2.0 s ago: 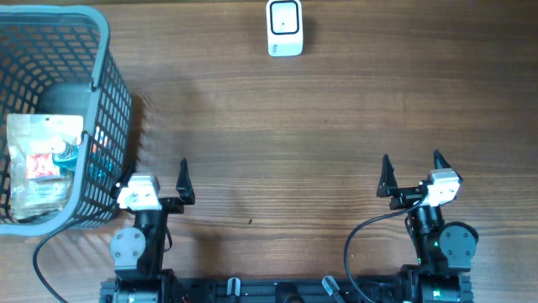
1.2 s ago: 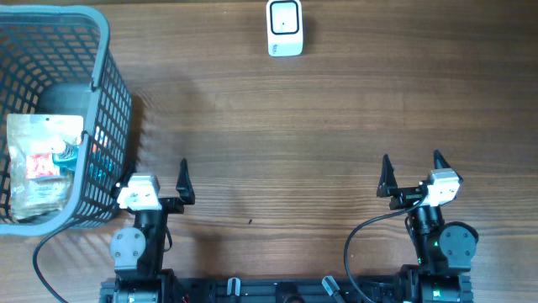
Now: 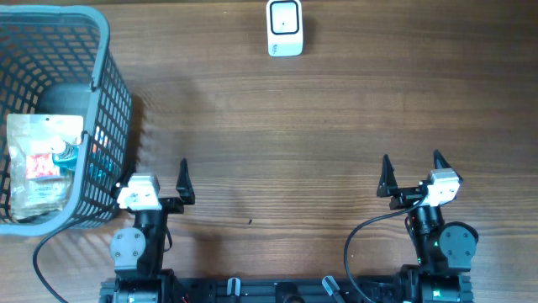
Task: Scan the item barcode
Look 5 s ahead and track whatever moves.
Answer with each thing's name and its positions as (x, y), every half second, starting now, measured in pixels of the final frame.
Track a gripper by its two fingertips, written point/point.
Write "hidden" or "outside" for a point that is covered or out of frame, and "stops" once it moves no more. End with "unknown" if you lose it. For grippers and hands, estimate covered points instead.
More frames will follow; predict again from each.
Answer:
robot's left gripper: (135, 161)/(181, 160) (135, 161)/(181, 160) (135, 161)/(181, 160) (135, 161)/(181, 160) (135, 161)/(181, 160) (135, 161)/(181, 160) (135, 161)/(181, 160) (164, 152)/(212, 184) (146, 95)/(200, 127) (2, 47)/(73, 23) outside

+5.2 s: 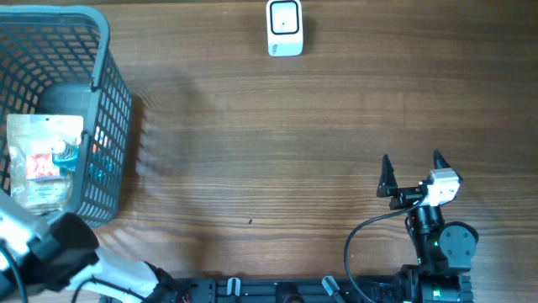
blue mouthwash bottle: (76, 159) (76, 159) (76, 159) (76, 159) (76, 159) (74, 151) (55, 118) (19, 80) (166, 67) (241, 105) (265, 112)
white plastic pouch: (43, 164) (43, 164) (43, 164) (43, 164) (43, 164) (42, 163) (48, 156) (65, 143) stops
small red and white packet: (42, 166) (42, 166) (42, 166) (42, 166) (42, 166) (41, 167) (35, 180) (29, 204) hidden (29, 204) (29, 204)
robot's left gripper: outside (32, 155)/(48, 108) (62, 170)/(76, 127) (67, 170)/(78, 134) (72, 163)/(77, 146) (75, 157)/(78, 147) (29, 115)/(31, 104) outside (139, 79)/(146, 69) (231, 99)/(241, 95) (260, 95)/(269, 92)

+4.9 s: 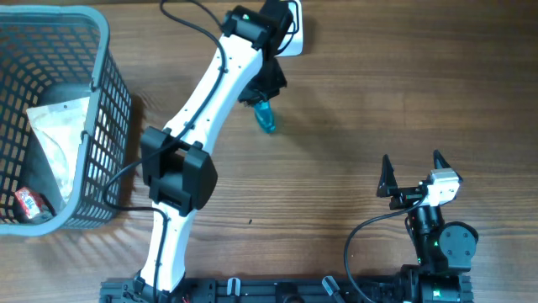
robot's left gripper: (257, 99)/(265, 96) (253, 97)/(276, 90) (225, 65)/(266, 45) outside/(24, 59) (9, 165)/(28, 120) (33, 169)/(51, 129) (54, 181)/(72, 144) (69, 172)/(91, 136) (70, 144)/(96, 116) (77, 164)/(106, 137) (90, 158)/(106, 142)

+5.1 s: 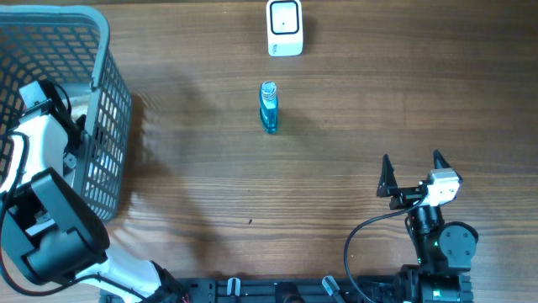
white plastic pouch: (71, 141) (71, 140) (72, 139) (72, 139) (72, 138) (72, 136) (72, 132) (72, 128) (72, 125) (72, 125) (58, 103)
small orange and white box: hidden hidden (112, 118) (112, 116) (112, 113) (112, 111) hidden hidden (109, 99) stops
robot's left gripper: (95, 153)/(101, 147) (83, 130)/(83, 130) (26, 132)/(59, 94) (74, 165)/(101, 133) (81, 164)/(105, 134) (95, 143)/(96, 142) (77, 156)/(102, 124) (88, 161)/(112, 128) (88, 175)/(113, 143) (98, 156)/(101, 153) (91, 140)/(92, 138)

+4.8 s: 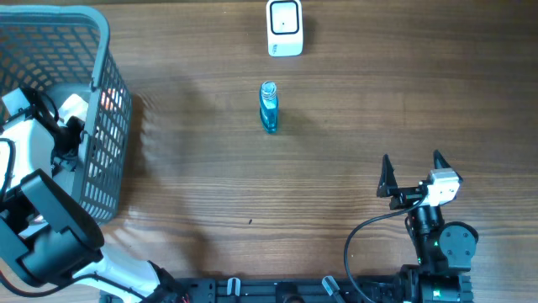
white plastic pouch: (71, 125) (38, 70) (160, 55) (287, 64) (337, 94) (343, 120) (341, 129) stops
robot's left gripper: (97, 150)/(98, 148) (44, 98)/(45, 96) (141, 84)/(143, 83) (304, 81)/(306, 81) (328, 113)/(332, 114) (319, 112)/(346, 113) (288, 77)/(318, 80) (49, 104)/(80, 76) (17, 127)/(37, 83) (53, 119)/(61, 91) (80, 115)/(92, 89)

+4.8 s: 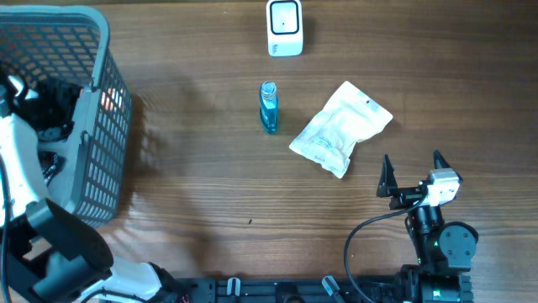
small orange and white box: (109, 99) (109, 99) (109, 99) hidden hidden (157, 81) (282, 128) (287, 152) (266, 157) stops
robot's left gripper: (72, 119)/(82, 90) (86, 118)/(100, 91) (99, 118)/(111, 92) (105, 112)/(105, 111) (42, 82)/(42, 81) (167, 81)/(167, 81) (292, 129)/(292, 129) (292, 146)/(304, 146) (294, 143)/(316, 141) (215, 95)/(251, 89) outside/(9, 91)

